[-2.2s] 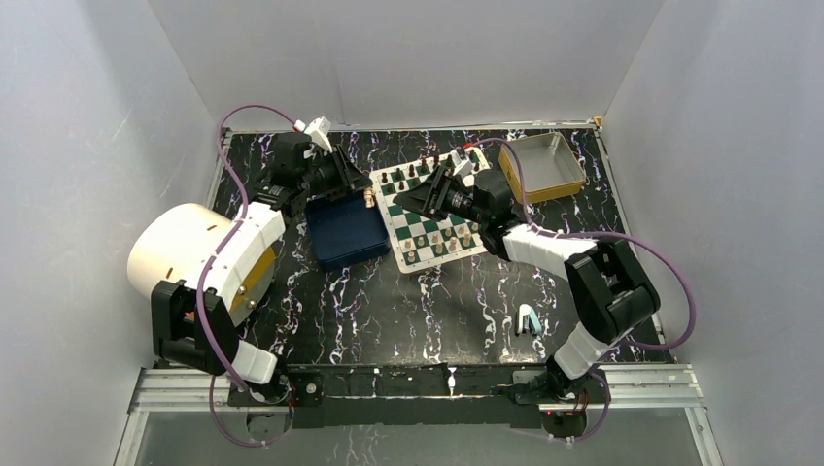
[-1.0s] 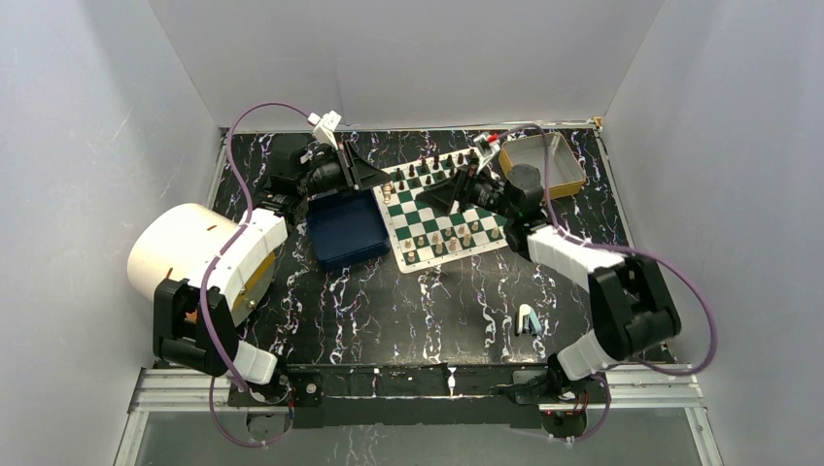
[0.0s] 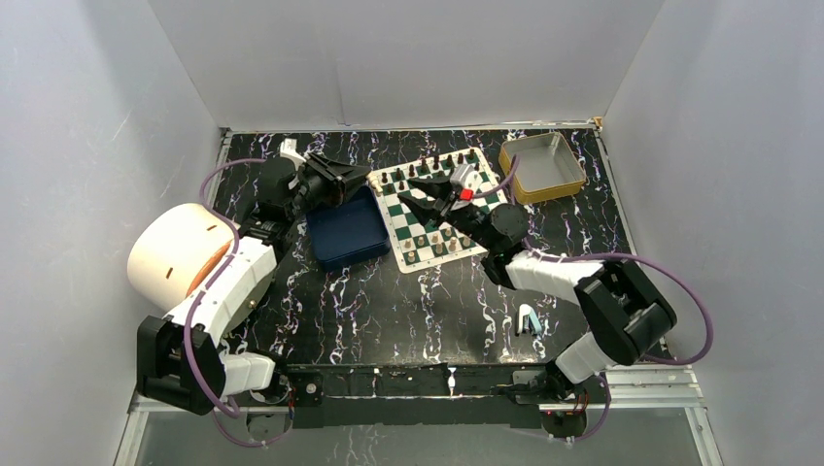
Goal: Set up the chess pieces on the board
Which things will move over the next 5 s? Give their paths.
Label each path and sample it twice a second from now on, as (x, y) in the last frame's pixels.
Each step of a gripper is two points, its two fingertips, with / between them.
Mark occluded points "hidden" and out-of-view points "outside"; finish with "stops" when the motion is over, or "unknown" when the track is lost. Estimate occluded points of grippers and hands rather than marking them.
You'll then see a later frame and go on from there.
light wooden chess piece: (375, 180) (375, 176) (375, 174) (375, 174) (375, 175) (376, 177) (377, 178) (370, 190) (361, 204) (356, 212) (353, 216)
robot's left gripper: (369, 173)/(370, 168) (369, 167)/(369, 161) (369, 165)/(368, 160) (369, 165)/(368, 160) (369, 167)/(368, 162) (369, 167)/(368, 162) (368, 170)/(368, 164) (372, 174)/(374, 170) (362, 191)/(367, 191) (354, 199)/(360, 199) (352, 205)/(358, 206)
robot's right gripper: (398, 193)/(408, 179) (385, 197)/(392, 184) (375, 193)/(384, 180) (376, 190)/(383, 181) (375, 190)/(382, 181) (375, 189)/(381, 182) (383, 188)/(385, 185) (420, 196)/(423, 194) (447, 250)/(450, 250) (464, 323)/(467, 322) (470, 334)/(473, 333)

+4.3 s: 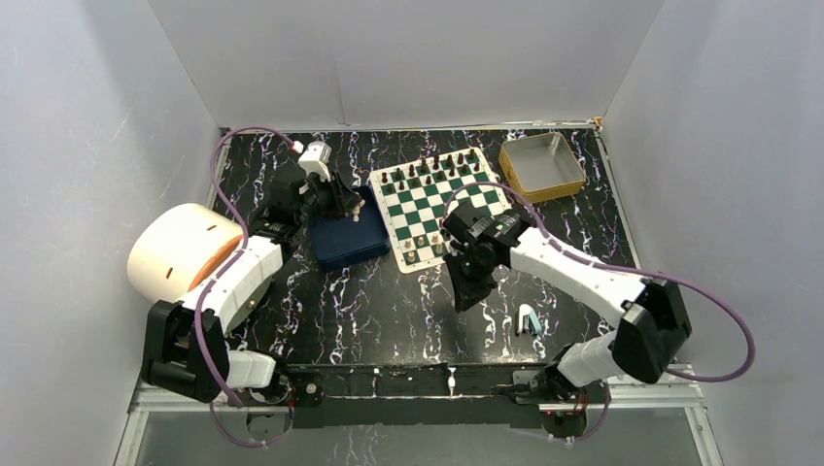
robot's right gripper: (458, 309)/(461, 308) (468, 331)/(470, 330) (475, 343)/(478, 342) (477, 346)/(480, 345) (473, 344)/(480, 341) (472, 341)/(478, 339) (472, 339)/(476, 337) (470, 330)/(473, 329) (472, 263)/(475, 263) (481, 232)/(484, 232) (483, 219)/(486, 219)

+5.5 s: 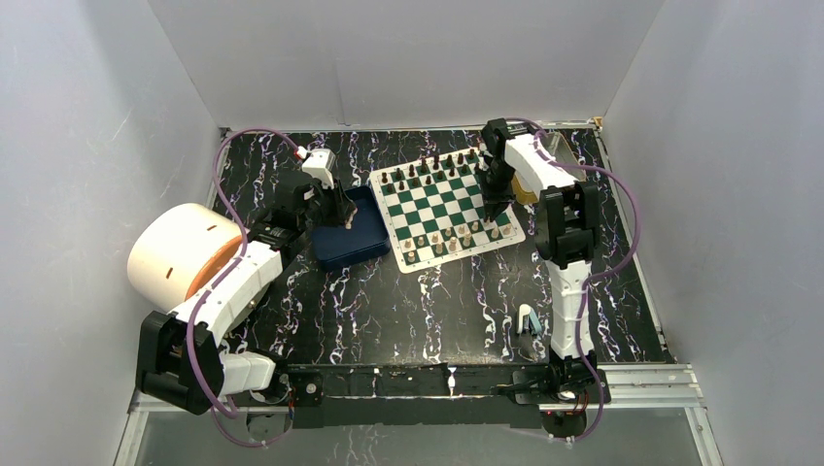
light wooden chess piece: (350, 219) (350, 219) (350, 219) (350, 219) (350, 219) (351, 219) (361, 210) (372, 202) (381, 199) stops
robot's left gripper: (349, 204)/(354, 205) (349, 204)/(354, 205) (349, 204)/(354, 205) (349, 204)/(354, 205) (349, 204)/(354, 205) (349, 204)/(354, 205) (357, 196)/(362, 195) (373, 189)/(377, 187) stops
robot's right gripper: (487, 220)/(489, 220) (490, 222)/(493, 222) (489, 223)/(492, 223) (489, 219)/(492, 219) (487, 221)/(492, 221) (484, 216)/(494, 216) (467, 192)/(479, 195) (416, 191)/(427, 184) (388, 209)/(407, 174) (392, 197)/(398, 186) (386, 207)/(393, 193)

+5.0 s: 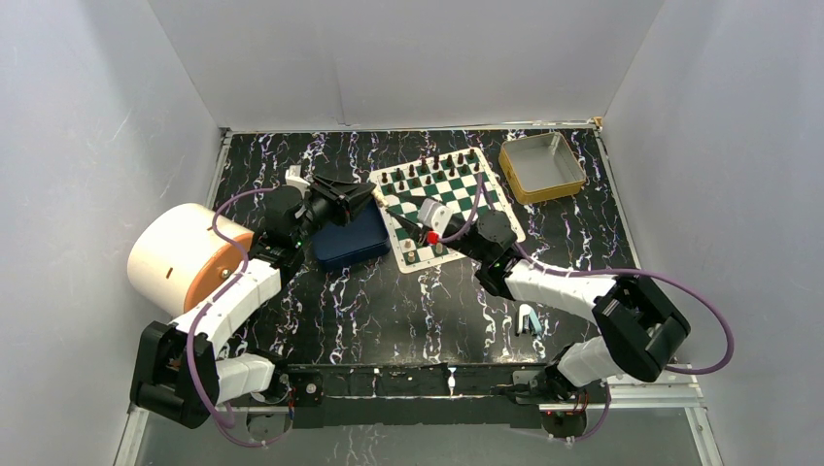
light wooden chess piece: (380, 198) (381, 196) (380, 195) (379, 195) (375, 197) (370, 200) (356, 207) (349, 217) stops
robot's left gripper: (374, 189)/(374, 184) (375, 187)/(374, 182) (374, 187)/(374, 182) (374, 186)/(373, 181) (372, 190)/(372, 186) (368, 190)/(370, 187) (354, 198)/(359, 197) (348, 208)/(353, 207) stops
robot's right gripper: (385, 208)/(392, 193) (381, 208)/(387, 196) (382, 203)/(385, 197) (383, 200)/(385, 196) (403, 198)/(405, 195) (456, 184)/(459, 182) (493, 203)/(496, 203) (495, 204)/(497, 204) (500, 210)/(503, 210) stops

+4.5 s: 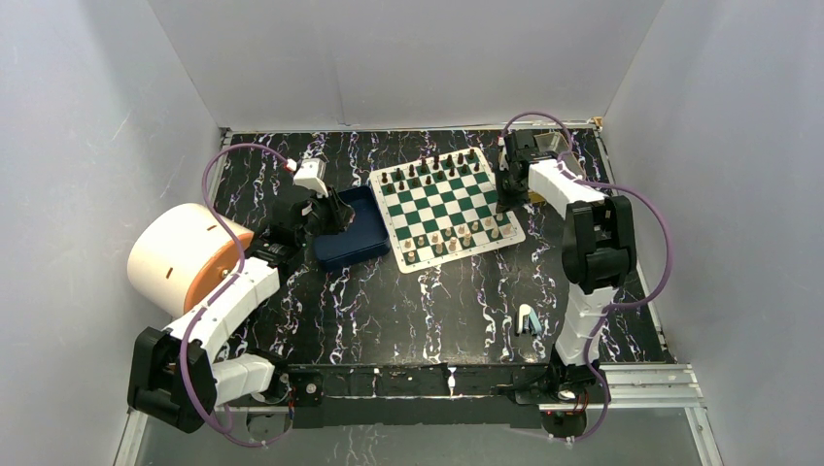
light wooden chess piece: (349, 219) (349, 219) (351, 217) (357, 212) (368, 205) (386, 192) (387, 181) (375, 188) (358, 209) (368, 215) (391, 225)
robot's left gripper: (346, 209)/(352, 209) (346, 209)/(352, 209) (346, 209)/(352, 209) (347, 210)/(352, 209) (364, 197)/(369, 196) (381, 188)/(385, 188) (381, 176)/(384, 175) (373, 177)/(374, 173) (354, 199)/(359, 199) (367, 208)/(372, 210) (391, 217)/(394, 220)
robot's right gripper: (499, 211)/(502, 211) (500, 214)/(503, 214) (500, 214)/(505, 213) (498, 210)/(507, 210) (462, 183)/(473, 183) (418, 185)/(423, 189) (406, 203)/(413, 192) (405, 196)/(421, 179) (420, 194)/(437, 186) (418, 205)/(436, 196) (413, 211)/(423, 202)

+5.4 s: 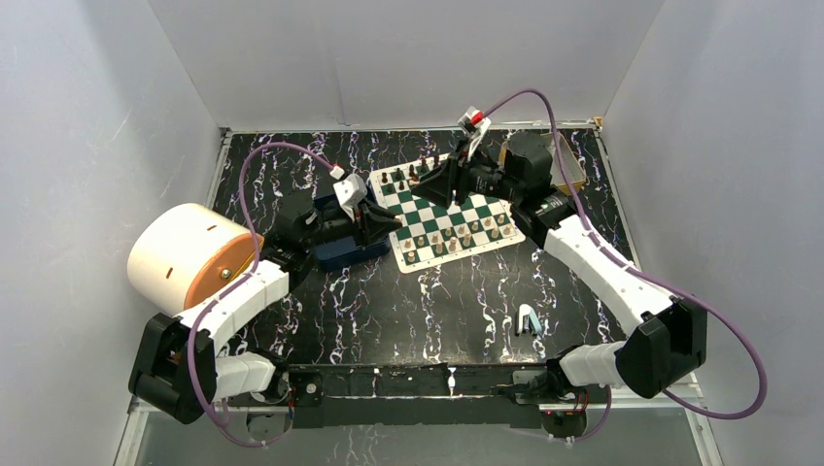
light wooden chess piece: (400, 225) (413, 232) (430, 260) (436, 279) (440, 288) (435, 292) stops
robot's left gripper: (399, 217)/(402, 222) (414, 225)/(416, 231) (430, 269)/(433, 274) (438, 279)/(442, 283) (443, 286)/(446, 290) (434, 291)/(439, 298) (430, 266)/(443, 279) (383, 185)/(412, 198) (344, 190)/(370, 186) (342, 210)/(369, 205) (335, 215)/(364, 211)
robot's right gripper: (411, 189)/(420, 179) (420, 218)/(428, 213) (461, 215)/(477, 214) (472, 209)/(491, 209) (476, 210)/(496, 210) (475, 213)/(496, 212) (472, 241)/(488, 239) (464, 265)/(477, 261) (436, 287)/(446, 276) (434, 293)/(441, 284) (433, 290)/(438, 284)

